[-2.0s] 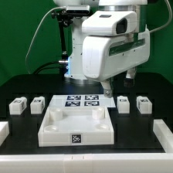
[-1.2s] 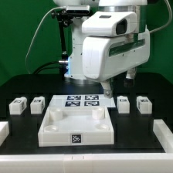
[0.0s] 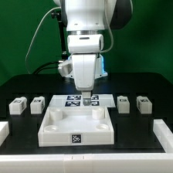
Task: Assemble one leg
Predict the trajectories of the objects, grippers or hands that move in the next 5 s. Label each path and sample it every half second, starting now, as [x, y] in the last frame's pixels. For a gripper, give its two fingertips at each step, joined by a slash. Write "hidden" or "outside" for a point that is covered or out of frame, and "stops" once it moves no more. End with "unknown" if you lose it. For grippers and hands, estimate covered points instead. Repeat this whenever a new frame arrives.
white square tabletop: [77, 126] [77, 126] [77, 126] [77, 126] [76, 127] [85, 129] [100, 133] [115, 137] [121, 137] [120, 138] [120, 138]
gripper: [87, 104]/[89, 97] [80, 106]/[79, 99] [81, 116]/[80, 107] [80, 117]/[80, 110] [80, 114]/[80, 113] [81, 114]/[81, 113] [100, 118]/[100, 117] [115, 123]/[115, 122] [120, 123]/[120, 123] [118, 127]/[117, 119] [116, 121]/[115, 111]

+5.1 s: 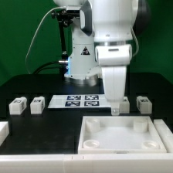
white table leg with tags: [144, 105] [144, 105] [144, 105] [144, 105] [144, 105] [144, 105] [144, 105] [144, 105] [144, 105] [145, 104] [143, 85]
gripper: [116, 114]/[115, 106] [113, 102]/[115, 96] [114, 101]/[130, 95] [132, 98]/[156, 94] [135, 99]/[159, 95] [135, 98]/[158, 95] [136, 100]/[158, 98] [136, 107]/[159, 104] [137, 107]/[153, 105] [140, 106]/[150, 105] [139, 86]/[149, 85]

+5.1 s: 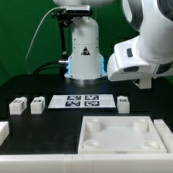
white table leg with tags: [143, 81] [140, 81] [136, 81] [138, 86] [143, 89] [135, 97] [137, 104] [152, 112] [152, 116] [152, 121] [151, 123]
gripper: [138, 82]/[149, 80] [141, 87]/[152, 86] [131, 79]/[142, 77] [128, 80]/[140, 78] [136, 84]/[149, 82] [130, 87]/[144, 86] [127, 97]/[141, 96] [144, 106]/[158, 104] [142, 110]/[157, 108] [143, 111]/[157, 109] [144, 117]/[158, 115]

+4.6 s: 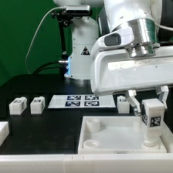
white table leg with tags: [152, 121] [151, 123] [150, 125] [148, 126] stops
gripper: [143, 113]/[158, 111] [143, 120]/[157, 118] [144, 120]/[158, 118] [136, 120]/[166, 116] [135, 115]/[167, 110] [138, 107]/[169, 102] [138, 107]/[168, 98] [136, 108]/[167, 100] [127, 112]/[158, 104] [128, 122]/[160, 114] [137, 120]/[151, 117]

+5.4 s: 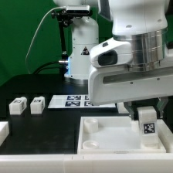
white square tabletop: [119, 138] [121, 138] [123, 137] [125, 137] stops
white table leg with tags: [148, 127] [151, 126] [153, 126] [155, 125] stops
gripper: [138, 119]/[153, 117] [146, 117]/[161, 119] [153, 116]/[164, 120] [141, 117]/outside [141, 122]/outside [139, 125]/[167, 115] [146, 122]/[159, 118] [147, 121]/[163, 119] [148, 119]/[162, 122] [151, 118]/[162, 123] [139, 122]/[171, 125]

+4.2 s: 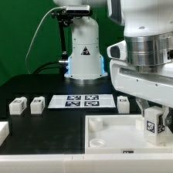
gripper: [150, 118]/[162, 123] [146, 117]/[168, 125] [140, 123]/outside [144, 125]/outside [145, 124]/[170, 117] [150, 122]/[164, 119] [148, 121]/[164, 121] [148, 119]/[161, 124] [143, 117]/[168, 127] [139, 123]/outside [142, 126]/[170, 118]

